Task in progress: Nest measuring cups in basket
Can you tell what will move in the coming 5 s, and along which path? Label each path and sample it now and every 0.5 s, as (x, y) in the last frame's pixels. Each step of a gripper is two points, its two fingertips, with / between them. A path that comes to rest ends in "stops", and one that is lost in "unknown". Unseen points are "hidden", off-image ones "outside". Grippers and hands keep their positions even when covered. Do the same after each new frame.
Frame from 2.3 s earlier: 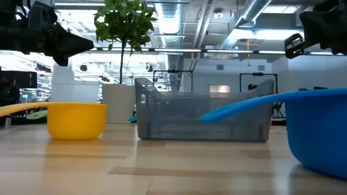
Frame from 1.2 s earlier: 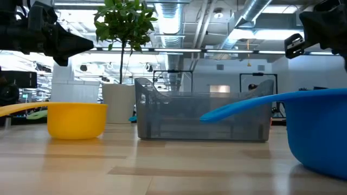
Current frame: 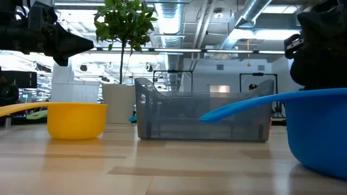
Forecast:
robot's left gripper: (93, 48)/(93, 46) (93, 48)/(93, 46) (92, 36)/(91, 34) (102, 0)/outside outside (162, 7)/(161, 5) (152, 27)/(153, 27) (151, 24)/(151, 23) (147, 31)/(147, 30) stops
robot's right gripper: (302, 15)/(299, 16) (296, 17)/(294, 18) (305, 3)/(302, 4) outside (293, 24)/(292, 25) (303, 20)/(301, 22) (283, 78)/(282, 79) outside outside outside outside

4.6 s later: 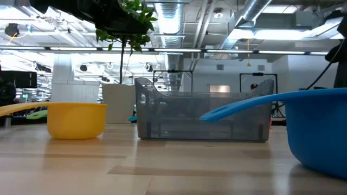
red measuring cup: hidden hidden hidden (345, 44) (265, 26) (224, 43) (218, 47) (219, 45) (218, 48) (212, 58) (205, 68)
robot's left gripper: (147, 31)/(147, 30) (147, 31)/(147, 30) (147, 31)/(147, 30) (146, 35)/(145, 34) (146, 35)/(145, 33) (161, 39)/(160, 37) (172, 37)/(171, 35) (170, 45)/(171, 36) (163, 50)/(160, 35) (148, 62)/(140, 56) (151, 64)/(144, 59)
robot's right gripper: outside outside outside outside (247, 40)/(246, 40) (209, 59)/(208, 59) (207, 59)/(207, 60) (207, 59)/(206, 60) (208, 59)/(207, 60) (199, 63)/(198, 64) (194, 78)/(194, 79)

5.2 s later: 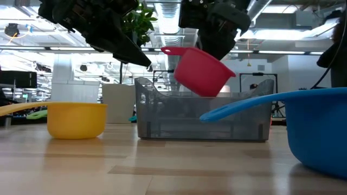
red measuring cup: (202, 70) (203, 97) (202, 116) stops
blue measuring cup: (317, 129) (317, 129) (317, 129) (317, 129) (317, 129) (318, 129) (307, 129) (249, 128) (212, 128) stops
robot's left gripper: (151, 63)/(144, 58) (150, 64)/(144, 59) (150, 66)/(144, 61) (152, 62)/(146, 56) (149, 56)/(142, 47) (149, 39)/(140, 27) (147, 40)/(137, 30) (146, 42)/(136, 32) (135, 33)/(122, 16) (155, 3)/outside (177, 43)/(180, 25)
robot's right gripper: (194, 80)/(194, 80) (196, 103)/(195, 103) (203, 57)/(202, 60) outside outside outside outside (341, 93)/(326, 99) outside/(333, 92) outside outside

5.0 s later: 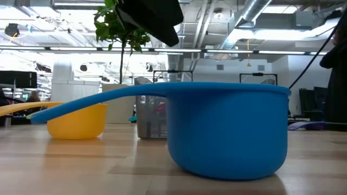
blue measuring cup: (212, 128) (205, 123) (180, 123) (166, 125) (168, 125) (168, 125) (162, 123) (152, 120) (147, 102) (158, 22) (194, 60)
robot's left gripper: (177, 43)/(180, 25) (182, 86)/(193, 73) (186, 115)/(199, 108) (176, 88)/(185, 78) (147, 95)/(158, 86) (133, 94)/(146, 81) (131, 98)/(150, 84) (137, 116)/(157, 104) (130, 113)/(131, 113) (171, 25)/(171, 25) (201, 52)/(201, 52)

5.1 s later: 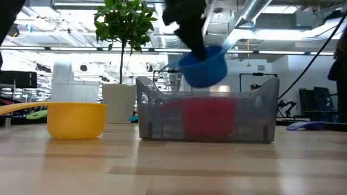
blue measuring cup: (201, 67) (200, 76) (198, 90) (201, 112) (201, 112) (201, 112) (201, 112) (201, 112) (201, 112) (202, 112) (209, 112)
yellow measuring cup: (70, 119) (70, 119) (70, 119) (70, 119) (70, 119) (70, 119) (79, 108) (99, 79) (119, 50) (150, 42) (192, 54)
gray translucent basket: (207, 114) (207, 114) (207, 114) (207, 114) (207, 114) (207, 114) (207, 114) (207, 114) (207, 114) (210, 114) (219, 114)
robot's left gripper: (202, 59)/(202, 59) (204, 66)/(204, 66) (202, 80)/(202, 81) (168, 76)/(167, 77) (92, 55)/(88, 57) (76, 67)/(75, 61) (80, 105)/(79, 101) (85, 131)/(83, 132) (100, 94)/(100, 94) (184, 39)/(184, 39) (210, 68)/(210, 68)

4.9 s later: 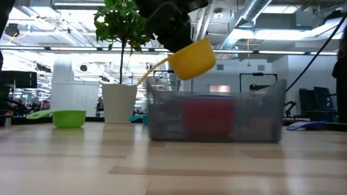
red measuring cup: (205, 116) (221, 116) (224, 116) stops
blue measuring cup: (205, 112) (221, 113) (224, 113) stops
yellow measuring cup: (188, 60) (208, 27) (220, 44) (228, 55) (225, 72) (220, 88) (223, 94) (223, 94) (223, 98) (223, 102) (222, 106)
gray translucent basket: (216, 114) (233, 114) (237, 114) (237, 114) (236, 114) (235, 114) (235, 114) (235, 114) (233, 114) (231, 114) (230, 114)
robot's left gripper: (205, 66)/(205, 66) (230, 27)/(230, 27) (251, 47)/(251, 47) (249, 52)/(249, 52) (238, 70)/(237, 71) (238, 70)/(235, 73) (238, 70)/(234, 73) (241, 55)/(239, 59) (247, 76)/(245, 81) (229, 66)/(225, 66) (216, 79)/(216, 79)

